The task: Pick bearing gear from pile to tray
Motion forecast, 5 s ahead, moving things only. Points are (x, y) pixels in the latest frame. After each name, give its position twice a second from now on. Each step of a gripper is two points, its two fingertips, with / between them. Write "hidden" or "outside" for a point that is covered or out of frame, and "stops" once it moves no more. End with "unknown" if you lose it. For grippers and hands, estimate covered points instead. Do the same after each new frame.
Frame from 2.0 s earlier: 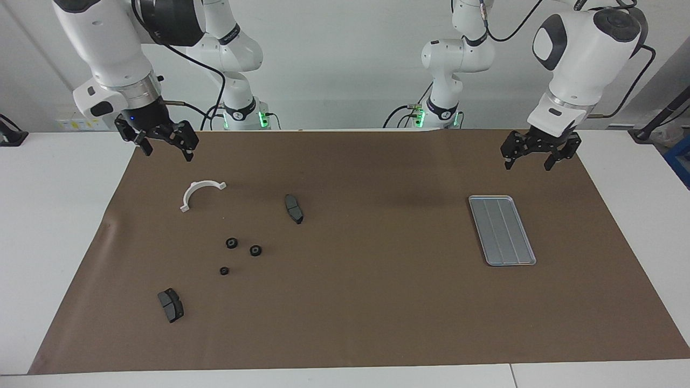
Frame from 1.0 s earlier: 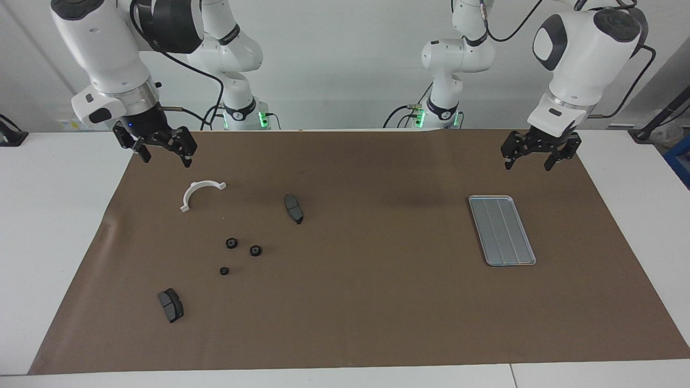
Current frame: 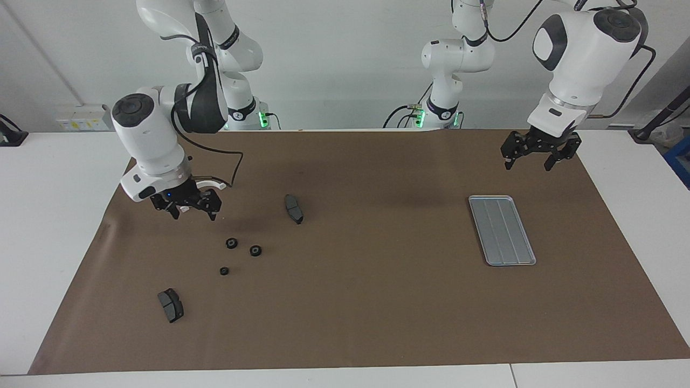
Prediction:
black bearing gear: (232, 242) (232, 242) (232, 242) (232, 242) (232, 242) (230, 242) (275, 231) (325, 225) (358, 222) (367, 220) (365, 225)
robot's right gripper: (188, 224)/(221, 225) (206, 237)/(237, 237) (210, 241)/(240, 240) (215, 243)/(243, 242) (224, 247)/(237, 247) (223, 247)/(235, 246) (263, 235)/(274, 235) (321, 227)/(332, 228) (356, 226)/(367, 227) (361, 224)/(372, 225) (354, 222)/(380, 224)

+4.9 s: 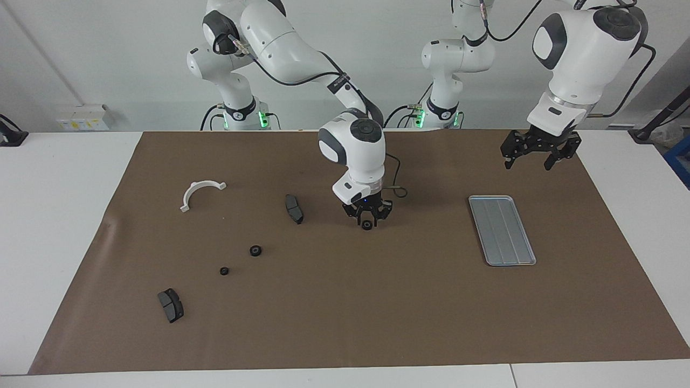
black bearing gear: (365, 225) (365, 225) (365, 225) (365, 225) (365, 225) (365, 225) (365, 225) (365, 225) (364, 225) (394, 235) (462, 238)
black bearing gear: (256, 250) (256, 250) (256, 250) (256, 250) (256, 250) (256, 250) (256, 250) (259, 249) (278, 240) (298, 233) (321, 226)
robot's left gripper: (510, 166)/(547, 167) (510, 166)/(547, 167) (461, 174)/(496, 172) (398, 198)/(430, 195) (362, 226)/(391, 221) (356, 234)/(382, 230) (355, 231)/(376, 227) (355, 229)/(372, 226) (359, 228)/(369, 226) (410, 242)/(420, 239) (521, 236)/(531, 234)
robot's right gripper: (355, 222)/(379, 225) (319, 229)/(350, 234) (256, 247)/(288, 250) (235, 251)/(265, 253) (239, 249)/(268, 250) (248, 252)/(262, 252) (249, 252)/(260, 252) (257, 249)/(269, 249) (281, 237)/(293, 238) (301, 230)/(313, 231) (347, 223)/(358, 223)

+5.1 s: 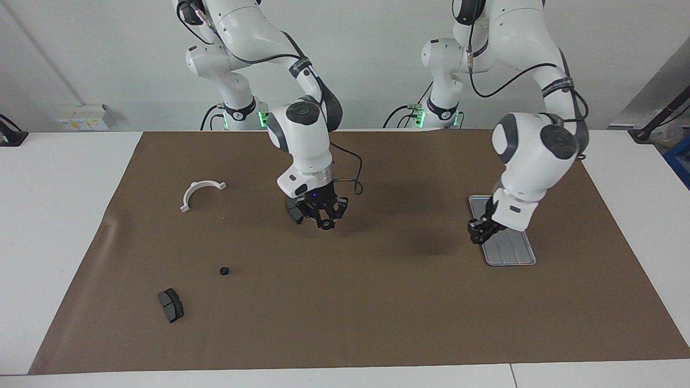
black bearing gear: (477, 238) (498, 228) stops
black bearing gear: (326, 224) (364, 225) (365, 227) (365, 227) (365, 227) (365, 227) (365, 227) (365, 227) (365, 227) (373, 231) (459, 239)
robot's left gripper: (523, 234)/(533, 232) (498, 231)/(508, 229) (494, 233)/(520, 230) (428, 236)/(455, 230) (370, 233)/(398, 227) (355, 231)/(381, 227) (356, 233)/(377, 230) (357, 235)/(375, 232) (360, 234)/(370, 233) (379, 238)/(389, 236) (457, 244)/(467, 242)
robot's right gripper: (351, 224)/(362, 224) (358, 227)/(369, 228) (353, 226)/(374, 227) (325, 235)/(355, 239) (273, 239)/(304, 241) (229, 252)/(261, 250) (205, 266)/(238, 264) (208, 270)/(237, 269) (207, 275)/(232, 273) (219, 276)/(227, 275) (231, 272)/(239, 272)

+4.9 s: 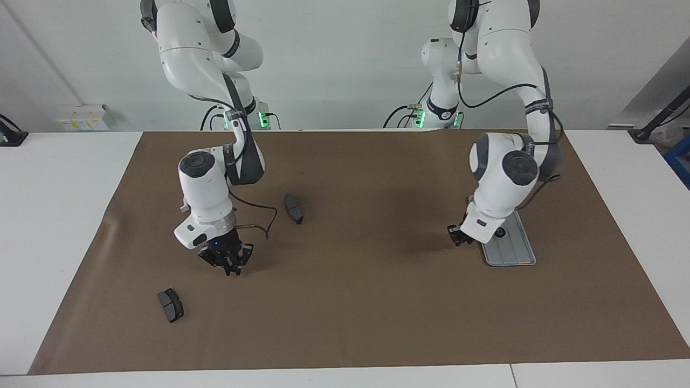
black bearing gear: (457, 239) (475, 234) (497, 216) (503, 212) hidden (503, 212) stops
small black bearing gear: (232, 269) (243, 265) (302, 246) (346, 237) stops
robot's left gripper: (449, 245)/(459, 243) (495, 226)/(506, 226) (502, 213)/(513, 214) (496, 217)/(524, 219) (428, 231)/(456, 226) (380, 246)/(405, 239) (348, 241)/(373, 237) (334, 242)/(357, 237) (335, 242)/(356, 238) (344, 243)/(352, 241) (369, 251)/(376, 249)
robot's right gripper: (228, 273)/(236, 273) (283, 257)/(291, 257) (333, 240)/(340, 240) (342, 239)/(351, 239) (318, 243)/(348, 245) (265, 238)/(296, 245) (226, 218)/(258, 226) (185, 191)/(220, 196) (170, 168)/(207, 173) stops

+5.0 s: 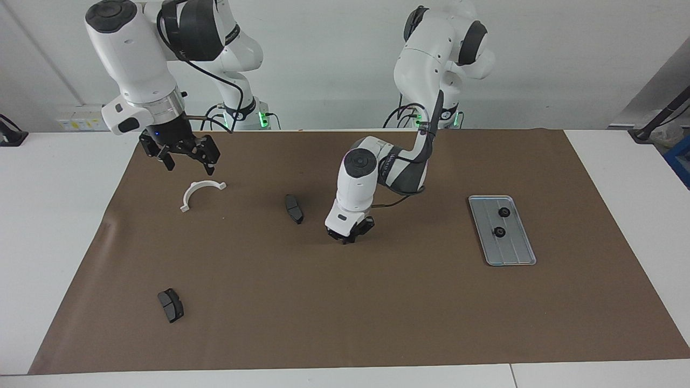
small black bearing gear: (347, 239) (428, 248) (520, 235) (526, 231) (527, 232) (520, 236) stops
robot's left gripper: (372, 251)/(379, 249) (470, 251)/(477, 250) (532, 236)/(540, 236) (526, 236)/(533, 236) (527, 239)/(534, 239) (519, 241)/(526, 241) (509, 241)/(531, 241) (514, 236)/(545, 237) (522, 233)/(554, 233) (538, 209)/(571, 208) (541, 173)/(577, 172)

